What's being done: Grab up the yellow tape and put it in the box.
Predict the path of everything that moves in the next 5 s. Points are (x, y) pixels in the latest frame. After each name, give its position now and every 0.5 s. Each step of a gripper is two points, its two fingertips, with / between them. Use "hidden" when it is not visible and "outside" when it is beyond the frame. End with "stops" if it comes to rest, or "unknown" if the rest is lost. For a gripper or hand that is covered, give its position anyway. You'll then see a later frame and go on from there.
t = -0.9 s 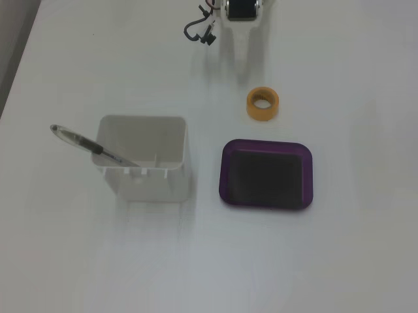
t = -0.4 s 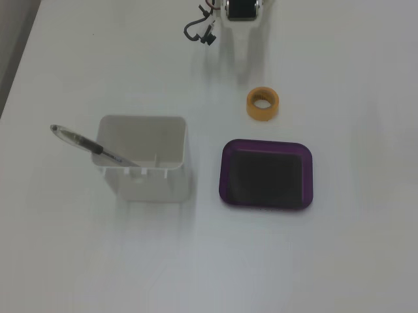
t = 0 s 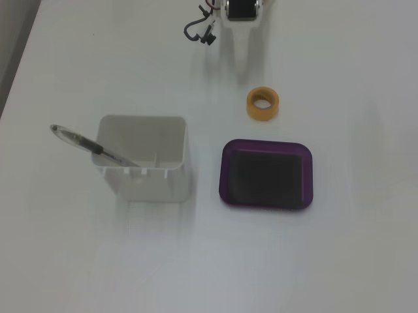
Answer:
yellow tape roll: (263, 104) (263, 104) (263, 104) (263, 104) (263, 104) (263, 103) (263, 103) (268, 93) (288, 128) (259, 163) (250, 168)
white robot gripper: (240, 74)/(240, 70) (240, 74)/(240, 70) (225, 59)/(226, 56) (213, 66)/(216, 61) (251, 102)/(252, 82) (258, 103)/(258, 86) (265, 103)/(264, 90) (267, 89)/(266, 80) (287, 123)/(285, 113) (259, 158)/(259, 147) (251, 166)/(251, 151)

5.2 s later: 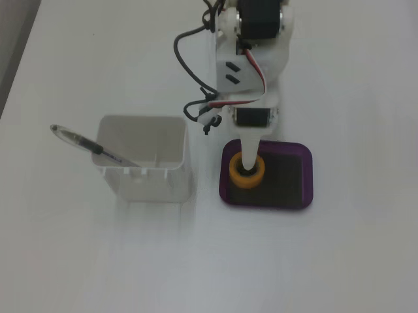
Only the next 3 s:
white robot gripper: (248, 170)/(248, 152) outside outside (224, 62)/(226, 57) (227, 75)/(228, 70) (230, 73)/(231, 69) (230, 73)/(231, 69)

